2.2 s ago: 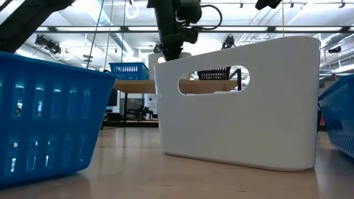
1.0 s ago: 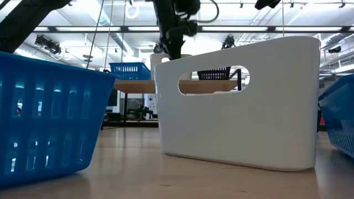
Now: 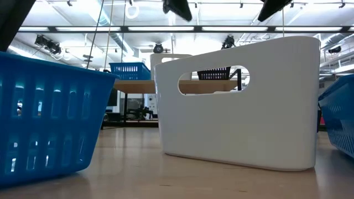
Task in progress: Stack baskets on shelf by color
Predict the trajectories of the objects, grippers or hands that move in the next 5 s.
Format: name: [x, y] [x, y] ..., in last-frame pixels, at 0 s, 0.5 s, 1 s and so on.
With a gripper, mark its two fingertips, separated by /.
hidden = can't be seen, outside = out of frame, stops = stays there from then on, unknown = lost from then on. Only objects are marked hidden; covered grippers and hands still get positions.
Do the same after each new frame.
robot's left gripper: [189, 19]/[189, 17] [175, 28]/[175, 27] [154, 13]/[154, 11] [153, 7]/[153, 5] [135, 18]/[135, 17] [124, 8]/[123, 7] stops
robot's right gripper: [263, 18]/[260, 21] [278, 55]/[276, 56] [270, 51]/[269, 53] [270, 73]/[270, 73] [287, 88]/[287, 87] [299, 113]/[299, 108] [281, 117]/[283, 119] [274, 85]/[272, 91] [297, 95]/[289, 97] [302, 122]/[295, 121] [296, 117]/[295, 117]

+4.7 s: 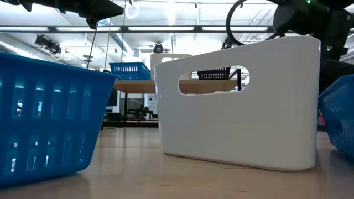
black slotted basket: hidden hidden [237, 28] [221, 30] [214, 56] [216, 63] [217, 70] stops
robot's left gripper: [123, 11]/[123, 10] [123, 11]/[123, 10] [123, 11]/[123, 10] [123, 11]/[123, 9] [124, 11]/[123, 9] [124, 10]/[124, 8] [124, 10]/[124, 8] [124, 9]/[124, 7] [124, 7]/[123, 5] outside [85, 16]/[83, 7]
robot's right gripper: [299, 123]/[296, 123] [294, 100]/[294, 100] [247, 18]/[247, 18] [221, 23]/[220, 23] [217, 51]/[217, 51] [220, 59]/[220, 59] [220, 57]/[220, 58] [220, 46]/[220, 48] [252, 41]/[252, 46] [255, 86]/[254, 87] [247, 89]/[248, 88]

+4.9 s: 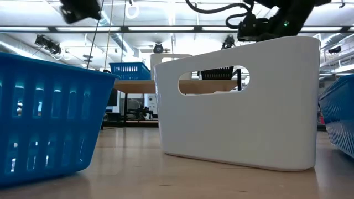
white plastic bin: [240, 105] [240, 105] [240, 105] [240, 105] [240, 105] [240, 105] [240, 105] [244, 106] [261, 110] stops
robot's left gripper: [100, 18]/[99, 10] outside outside outside outside outside [18, 47]/outside [17, 42]/outside [8, 40]/outside [11, 41]/outside [10, 41]/outside
robot's right gripper: [250, 88]/[250, 88] [240, 91]/[241, 91] [239, 90]/[241, 90] [255, 85]/[252, 91] [258, 84]/[255, 90] [266, 57]/[262, 66] [298, 67]/[291, 73] [280, 91]/[277, 94] [260, 105]/[259, 101] [276, 39]/[268, 47] [302, 79]/[286, 82]

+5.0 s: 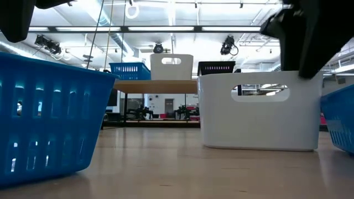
white plastic bin: [260, 111] [243, 112] [236, 69] [181, 2] [174, 11] [174, 28] [175, 43] [176, 53] [177, 62] stops
robot's left gripper: [10, 41]/outside [10, 40]/outside [8, 42]/outside [8, 42]/outside [7, 40]/outside [63, 54]/[44, 36] [74, 54]/[61, 36] [77, 54]/[65, 36] [76, 53]/[62, 35] outside outside
robot's right gripper: [302, 79]/[286, 82] [271, 107]/[264, 105] [275, 67]/[274, 67] outside [186, 4]/[186, 4] [186, 25]/[186, 25] [186, 40]/[186, 41] [189, 41]/[189, 43] [190, 37]/[190, 40] [204, 22]/[203, 27] [191, 23]/[189, 30]

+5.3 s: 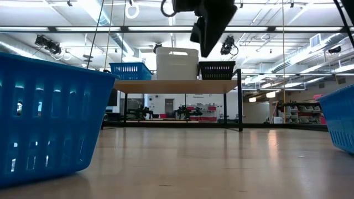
blue slotted basket: [45, 119] [45, 119] [45, 119] [51, 119] [54, 119] [53, 113] [78, 87] [104, 62] [129, 36] [130, 47] [132, 54]
robot's left gripper: outside outside outside outside outside outside [39, 70]/[39, 70] [103, 30]/[103, 30] [122, 38]/[122, 38] [126, 45]/[126, 45] [127, 57]/[127, 57]
robot's right gripper: [209, 48]/[206, 55] [171, 59]/[167, 67] [171, 54]/[165, 67] [177, 43]/[170, 58] [158, 34]/[155, 49] [161, 29]/[158, 45] [164, 35]/[161, 50] [169, 44]/[164, 56] [150, 68]/[149, 73] [144, 77]/[143, 82] [150, 86]/[149, 89]

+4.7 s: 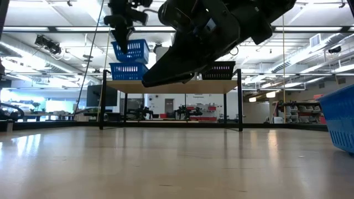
blue slotted basket: [131, 52] [133, 55] [133, 58] [132, 61] [131, 62] [131, 61] [132, 64] [133, 68] [133, 70] [131, 69] [129, 69]
robot's left gripper: [126, 52]/[126, 52] [125, 56]/[125, 56] [127, 55]/[126, 55] [126, 55]/[125, 55] [128, 55]/[126, 55] [125, 54]/[125, 54] [124, 53]/[123, 54] [125, 53]/[124, 54] [126, 63]/[125, 63] [119, 65]/[118, 65] [120, 65]/[119, 65]
robot's right gripper: [146, 80]/[145, 84] [151, 87]/[149, 90] [151, 87]/[149, 90] [151, 87]/[149, 90] [151, 87]/[149, 90] [151, 87]/[149, 90] [151, 87]/[149, 90] [151, 87]/[149, 91] [155, 92]/[153, 95] stops

